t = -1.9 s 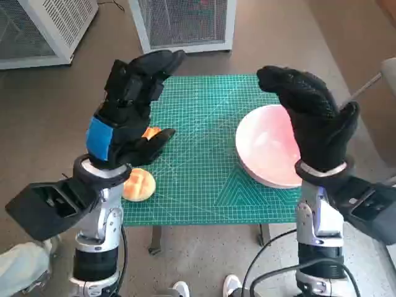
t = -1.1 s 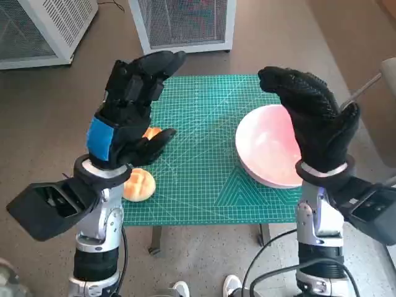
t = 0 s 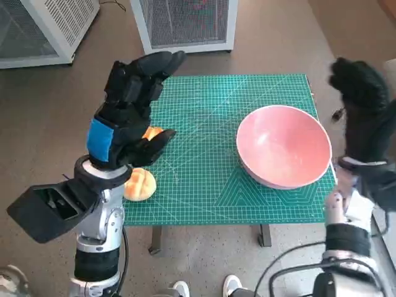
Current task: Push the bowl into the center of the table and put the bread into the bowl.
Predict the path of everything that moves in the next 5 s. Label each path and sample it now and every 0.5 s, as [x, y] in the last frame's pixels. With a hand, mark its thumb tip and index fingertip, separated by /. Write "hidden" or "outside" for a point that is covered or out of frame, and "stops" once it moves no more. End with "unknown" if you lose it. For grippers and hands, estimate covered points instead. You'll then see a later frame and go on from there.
pink bowl: [283, 147] [283, 147] [283, 147] [279, 147] [257, 149] [237, 152] [221, 153] [216, 153] stops
hand on the left: [174, 132]/[172, 54] [173, 133]/[171, 58] [173, 135]/[170, 60] [170, 135]/[167, 61] [165, 137]/[161, 63] [157, 141]/[150, 65] [148, 142]/[137, 65] [147, 142]/[135, 65] [149, 140]/[138, 63] [151, 136]/[141, 60] [145, 140]/[138, 60]
hand on the right: [395, 101]/[339, 61] [395, 108]/[360, 80] [391, 118]/[358, 105] [367, 125]/[337, 117] [342, 116]/[311, 113] [317, 110]/[288, 105] [299, 101]/[270, 98] [298, 92]/[268, 89] [312, 77]/[276, 70] [333, 73]/[275, 54] [350, 103]/[271, 72]

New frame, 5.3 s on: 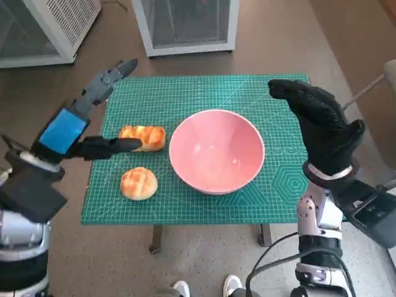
long bread roll: [141, 139] [141, 139] [141, 139] [141, 139] [141, 139] hidden [140, 140] [143, 125] [162, 106] [192, 121] [213, 147]
hand on the left: [141, 143]/[136, 61] [136, 134]/[139, 66] [136, 136]/[144, 81] [141, 144]/[152, 98] [143, 156]/[155, 116] [145, 160]/[155, 124] [145, 157]/[154, 127] [146, 141]/[156, 112] [163, 122]/[176, 90] [187, 136]/[211, 104] [205, 161]/[233, 133]
hand on the right: [360, 123]/[270, 84] [366, 133]/[269, 90] [372, 140]/[270, 92] [375, 142]/[273, 93] [377, 144]/[276, 93] [375, 146]/[275, 96] [373, 146]/[273, 98] [372, 145]/[271, 98] [371, 145]/[270, 98] [367, 145]/[267, 101] [364, 147]/[265, 106]

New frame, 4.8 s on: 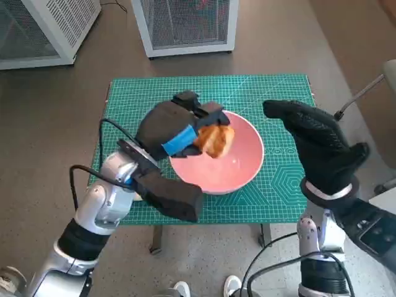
long bread roll: [208, 137] [215, 158] [215, 166] [216, 162] [219, 158] stops
round bread bun: [137, 184] hidden hidden hidden [137, 184] [137, 184] [137, 184] [137, 184] [137, 184] [137, 182] [136, 175]
hand on the left: [200, 152]/[228, 123] [204, 168]/[234, 138] [188, 175]/[220, 134] [164, 180]/[192, 124] [145, 185]/[169, 119] [138, 192]/[157, 128] [141, 204]/[157, 145] [141, 204]/[158, 151] [141, 203]/[159, 156] [141, 198]/[156, 161] [140, 192]/[153, 163]
hand on the right: [364, 145]/[265, 105] [363, 148]/[265, 107] [361, 148]/[264, 107] [360, 149]/[264, 107] [359, 148]/[264, 108] [360, 146]/[264, 108] [366, 143]/[267, 109] [371, 144]/[270, 109] [371, 143]/[271, 110] stops

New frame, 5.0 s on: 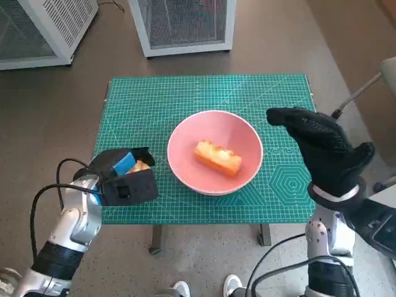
round bread bun: [136, 175] [135, 167] [153, 148] [196, 146] [212, 145] [211, 153] [210, 174] stops
hand on the left: [140, 192]/[153, 163] [140, 183]/[153, 158] [157, 166]/[173, 134] [194, 161]/[218, 135] [210, 161]/[234, 134] [207, 170]/[237, 136] [207, 173]/[237, 123] [207, 172]/[235, 118] [212, 149]/[214, 70] [198, 133]/[192, 51] [179, 126]/[162, 45]
hand on the right: [370, 145]/[269, 112] [368, 146]/[268, 113] [363, 145]/[265, 114] [363, 146]/[265, 114] [363, 150]/[266, 115] [359, 152]/[265, 116] [356, 150]/[262, 116] [353, 147]/[260, 116] [355, 137]/[265, 102] [351, 121]/[265, 83] [346, 104]/[261, 70]

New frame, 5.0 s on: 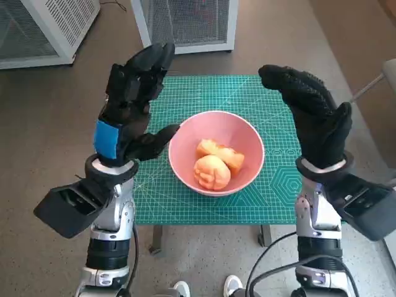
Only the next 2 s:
hand on the left: [179, 126]/[162, 45] [176, 129]/[158, 48] [182, 134]/[174, 49] [183, 133]/[177, 48] [184, 134]/[180, 48]
hand on the right: [346, 104]/[261, 70] [350, 97]/[260, 65] [344, 93]/[256, 62] [338, 98]/[257, 65] [334, 103]/[256, 67]

